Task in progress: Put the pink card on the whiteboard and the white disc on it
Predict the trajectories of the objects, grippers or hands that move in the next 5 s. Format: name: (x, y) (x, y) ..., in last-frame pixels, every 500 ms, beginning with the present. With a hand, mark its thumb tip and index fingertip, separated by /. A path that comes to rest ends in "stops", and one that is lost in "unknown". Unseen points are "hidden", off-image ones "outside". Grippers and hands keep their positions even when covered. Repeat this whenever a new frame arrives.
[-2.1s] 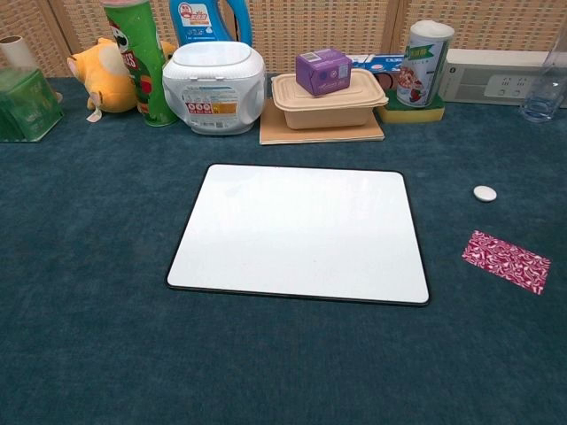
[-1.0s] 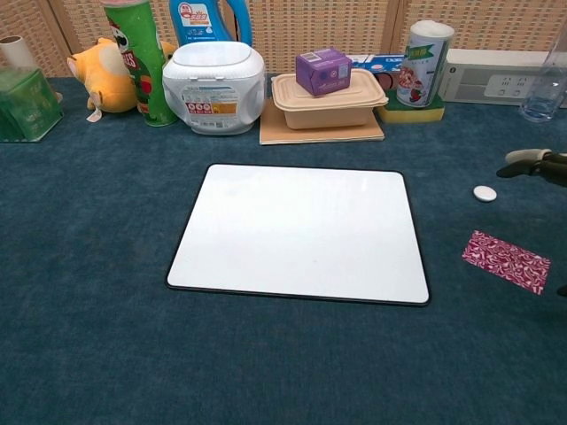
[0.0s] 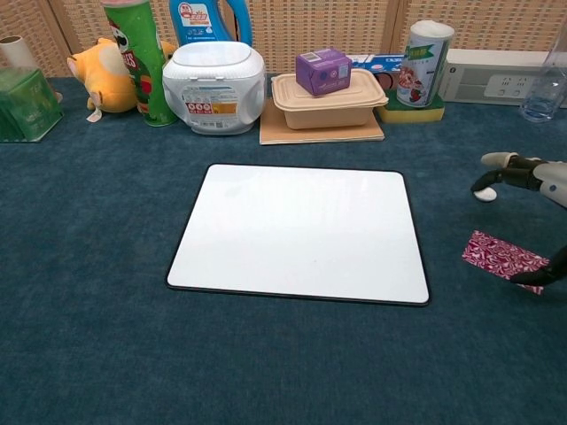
pink patterned card: (506, 262) (506, 262) (506, 262) (506, 262) (506, 262) (506, 262) (506, 262) (505, 261) (501, 261) (477, 245) (406, 223)
robot hand: (513, 279)/(473, 189) (514, 278)/(491, 217) (509, 276)/(501, 224) (509, 278)/(506, 229) (510, 281)/(509, 233) (510, 283)/(510, 235) (511, 283)/(513, 237) (509, 283)/(511, 239) (505, 281)/(510, 241) (480, 265)/(485, 225) (409, 245)/(412, 203)

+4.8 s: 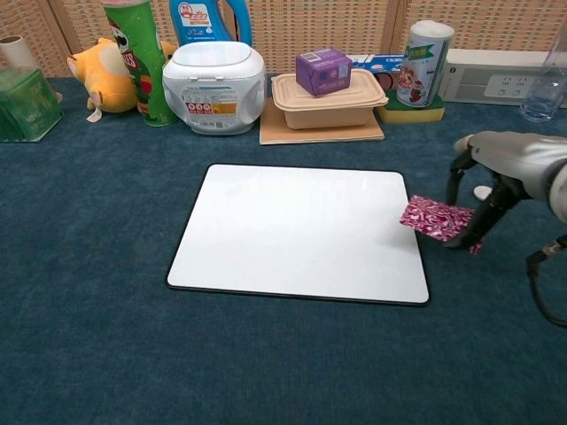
pink patterned card: (444, 224) (348, 222) (299, 232) (294, 235) stops
robot hand: (447, 245)/(450, 205) (353, 243)/(356, 201) (307, 251)/(307, 212) (313, 234)/(300, 164) (367, 208)/(345, 139) (444, 193)/(421, 145) (487, 198)/(471, 163) (498, 204)/(485, 173) (490, 201)/(480, 175) (492, 201)/(482, 179) (488, 203)/(479, 182)

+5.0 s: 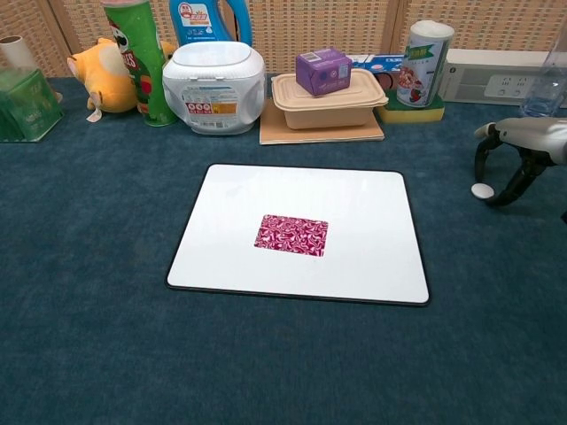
small white disc: (482, 190) (479, 192) (458, 184) (376, 205) (323, 220) (308, 225) (292, 227) (284, 225) stops
robot hand: (488, 203)/(479, 182) (485, 204)/(479, 184) (464, 195)/(459, 175) (383, 216)/(376, 194) (329, 231)/(323, 209) (314, 236)/(309, 214) (300, 239)/(294, 217) (292, 236)/(285, 216) (295, 226)/(279, 191) (345, 200)/(314, 138) (391, 178)/(351, 99)

